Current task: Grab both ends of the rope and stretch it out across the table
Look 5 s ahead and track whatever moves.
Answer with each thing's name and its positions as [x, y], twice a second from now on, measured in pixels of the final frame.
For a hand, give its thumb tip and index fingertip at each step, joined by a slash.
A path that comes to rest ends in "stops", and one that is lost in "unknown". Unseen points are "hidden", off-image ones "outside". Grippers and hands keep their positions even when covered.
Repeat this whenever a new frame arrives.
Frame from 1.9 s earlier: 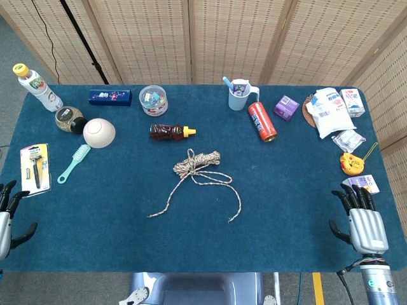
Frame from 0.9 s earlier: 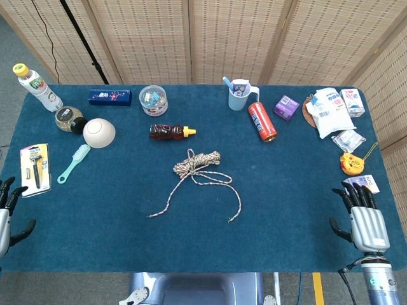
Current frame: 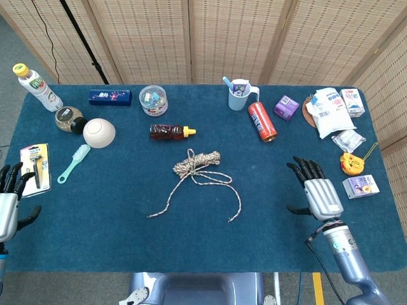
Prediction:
right robot hand: [287, 207]/[287, 164] [261, 203]/[256, 161] [244, 203]/[237, 162] [237, 205]/[229, 165] [241, 204]/[235, 165] [257, 196]/[252, 158] [266, 189]/[262, 159] [264, 187]/[261, 172] [261, 186]/[259, 179] stops

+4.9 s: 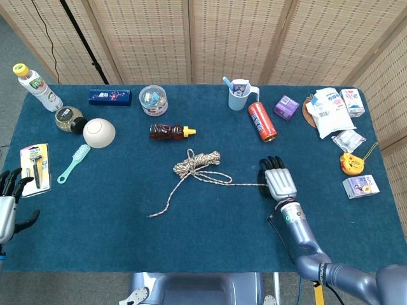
left robot hand: [39, 210]/[34, 178] [39, 210]/[34, 179] [41, 210]/[36, 179] [68, 207]/[73, 184] [105, 203]/[116, 190] [134, 201]/[146, 193] [155, 198]/[164, 195] [166, 199]/[174, 195] [170, 199]/[177, 196] [172, 199]/[179, 196] [174, 199]/[180, 196]

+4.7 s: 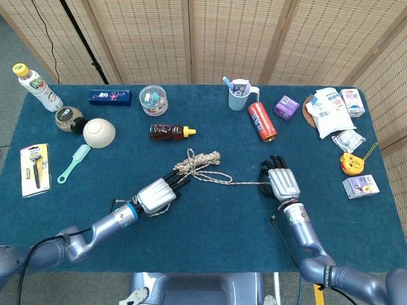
bundled beige braided rope: [201, 171] [201, 171] [201, 171] [201, 171] [201, 171] [200, 171] [197, 172] [195, 174] [194, 174] [192, 173] [186, 170]
left robot hand: [173, 199]/[180, 196] [174, 199]/[181, 196] [175, 199]/[181, 196] [174, 198]/[180, 195] [173, 197]/[178, 194] [167, 194]/[171, 190] [154, 188]/[157, 184] [137, 184]/[141, 180] [115, 177]/[119, 173] [87, 167]/[91, 162] [60, 158]/[63, 153]
right robot hand: [260, 182]/[260, 179] [261, 182]/[261, 179] [260, 183]/[260, 180] [259, 183]/[259, 180] [259, 183]/[259, 180] [260, 183]/[260, 180] [264, 182]/[263, 179] [267, 182]/[267, 179] [274, 179]/[274, 176] [285, 175]/[285, 172] [298, 171]/[297, 168]

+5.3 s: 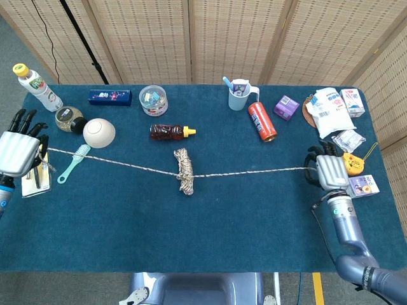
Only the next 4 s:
left robot hand: [44, 152]/[47, 147] [25, 146]/[28, 141] [46, 145]/[49, 140] [101, 151]/[105, 146] [132, 158]/[138, 151] [129, 163]/[140, 142] [102, 168]/[115, 132] [47, 184]/[50, 153] [20, 217]/[19, 186]
right robot hand: [306, 168]/[305, 165] [318, 166]/[318, 163] [312, 166]/[311, 162] [286, 168]/[285, 165] [272, 172]/[268, 160] [280, 173]/[275, 149] [299, 172]/[296, 144] [328, 179]/[325, 163] [343, 196]/[341, 182]

